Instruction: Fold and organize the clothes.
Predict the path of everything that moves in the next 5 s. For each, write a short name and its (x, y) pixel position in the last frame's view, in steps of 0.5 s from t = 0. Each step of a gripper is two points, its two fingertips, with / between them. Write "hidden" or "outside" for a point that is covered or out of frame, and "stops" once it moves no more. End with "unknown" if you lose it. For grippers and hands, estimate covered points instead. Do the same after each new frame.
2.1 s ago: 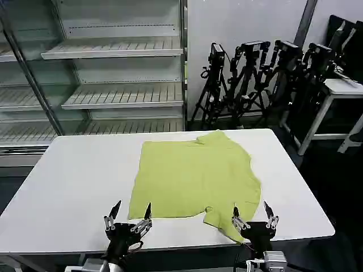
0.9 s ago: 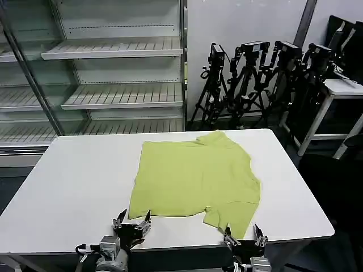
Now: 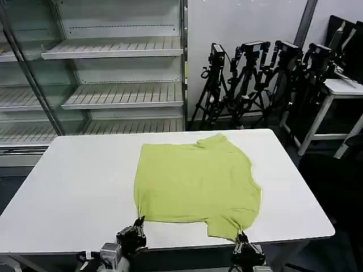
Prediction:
lime green T-shirt: (199, 184) (197, 189) (196, 185) (195, 181) stops
robot's left gripper: (144, 218)/(144, 218) (138, 215)/(138, 215) (145, 208)/(146, 208) (148, 202)/(149, 202) (147, 192)/(147, 192) (146, 185)/(146, 185) (139, 183)/(155, 185) (135, 184)/(155, 186) (132, 194)/(152, 195) (141, 199)/(141, 199) (141, 203)/(141, 203)
robot's right gripper: (239, 229)/(239, 229) (250, 215)/(250, 215) (252, 196)/(252, 196) (248, 187)/(248, 187) (243, 183)/(243, 183) (239, 176)/(239, 176) (232, 173)/(238, 172) (223, 180)/(243, 177) (242, 185)/(263, 184) (256, 193)/(256, 193) (255, 195)/(255, 195)

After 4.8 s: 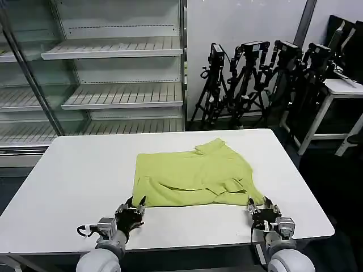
lime green T-shirt: (196, 177) (195, 179) (196, 189) (194, 201) stops
robot's left gripper: (140, 201)/(141, 201) (140, 204)/(141, 204) (138, 214)/(139, 214) (121, 227)/(144, 228) (109, 213)/(133, 213) (116, 188)/(137, 189) (122, 173)/(140, 173) (133, 173)/(138, 173) (135, 174)/(137, 174) (137, 173)/(139, 173) (134, 169)/(136, 169)
robot's right gripper: (255, 195)/(255, 195) (257, 197)/(257, 197) (261, 203)/(261, 203) (251, 210)/(275, 208) (251, 188)/(275, 185) (232, 160)/(253, 158) (218, 152)/(235, 150) (218, 153)/(219, 153) (217, 156)/(217, 156) (215, 155)/(215, 155) (216, 146)/(216, 146)

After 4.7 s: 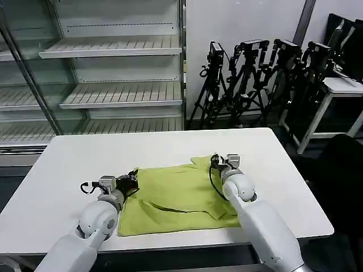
lime green T-shirt: (192, 199) (192, 202) (191, 205) (191, 208) (192, 209) (192, 209) (193, 209) (192, 209) (171, 207) (150, 202) (154, 200)
robot's left gripper: (135, 170)/(138, 170) (133, 170)/(135, 170) (132, 179)/(134, 179) (133, 195)/(137, 195) (122, 198)/(143, 201) (122, 202)/(143, 203) (136, 205)/(137, 205) (139, 206)/(140, 206) (117, 199)/(118, 199) (84, 184)/(85, 184) (123, 173)/(123, 172)
robot's right gripper: (215, 152)/(215, 152) (219, 144)/(219, 144) (226, 152)/(226, 152) (232, 173)/(232, 173) (226, 188)/(246, 185) (231, 190)/(253, 189) (233, 194)/(256, 193) (235, 193)/(259, 192) (235, 188)/(258, 187) (231, 186)/(254, 184) (231, 187)/(253, 184)

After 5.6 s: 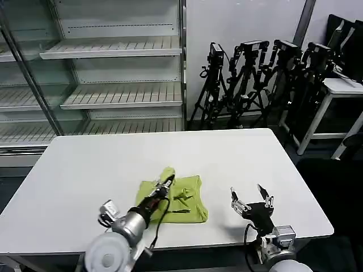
lime green T-shirt: (172, 199) (172, 201) (172, 202) (172, 202) (172, 202) (175, 202) (175, 202) (151, 198) (88, 179) (110, 180) (149, 183)
robot's left gripper: (172, 179)/(176, 175) (178, 180)/(191, 171) (159, 181)/(172, 172) (136, 193)/(153, 187) (142, 198)/(158, 192) (154, 197)/(155, 196) (156, 195)/(156, 194) (131, 189)/(132, 188) (73, 163)/(74, 163) (115, 174)/(116, 174) (167, 176)/(168, 176)

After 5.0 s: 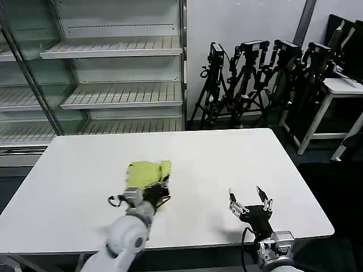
lime green T-shirt: (149, 183) (182, 175) (193, 165) (174, 162) (144, 162) (115, 163) (145, 165) (184, 162) (136, 171) (86, 161) (120, 166)
robot's left gripper: (167, 176)/(168, 176) (203, 165)/(204, 165) (213, 159)/(214, 159) (179, 137)/(180, 137) (97, 140)/(98, 140) (105, 142)/(106, 142) (156, 157)/(157, 157) (169, 141)/(169, 141) (118, 154)/(119, 153) (76, 140)/(77, 140) (132, 157)/(133, 157)
robot's right gripper: (230, 186)/(253, 184) (231, 186)/(253, 184) (231, 186)/(254, 184) (229, 186)/(251, 183) (229, 184)/(251, 182) (233, 185)/(256, 184) (238, 185)/(262, 185) (238, 186)/(261, 186) (238, 188)/(260, 187) (239, 188)/(262, 187) (243, 191)/(267, 190)

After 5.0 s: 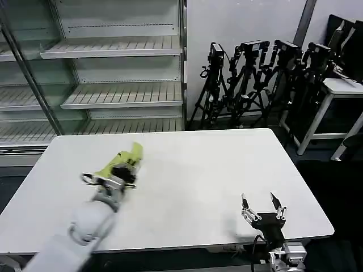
lime green T-shirt: (120, 166) (167, 164) (193, 166) (199, 169) (199, 169) (199, 169) (199, 169) (198, 170) (198, 170) (192, 177) (186, 184)
robot's left gripper: (132, 157)/(133, 157) (190, 157)/(192, 158) (207, 144)/(226, 147) (169, 143)/(188, 142) (141, 167)/(159, 164) (159, 175)/(175, 171) (170, 173)/(185, 168) (178, 171)/(179, 171) (176, 172)/(177, 171) (167, 174)/(169, 173) (162, 192)/(171, 190)
robot's right gripper: (243, 191)/(267, 190) (247, 192)/(272, 191) (247, 190)/(272, 189) (244, 184)/(270, 183) (243, 183)/(268, 182) (245, 184)/(270, 184) (247, 184)/(272, 183) (247, 184)/(273, 183) (247, 183)/(274, 183) (246, 182)/(272, 182) (243, 183)/(269, 182)

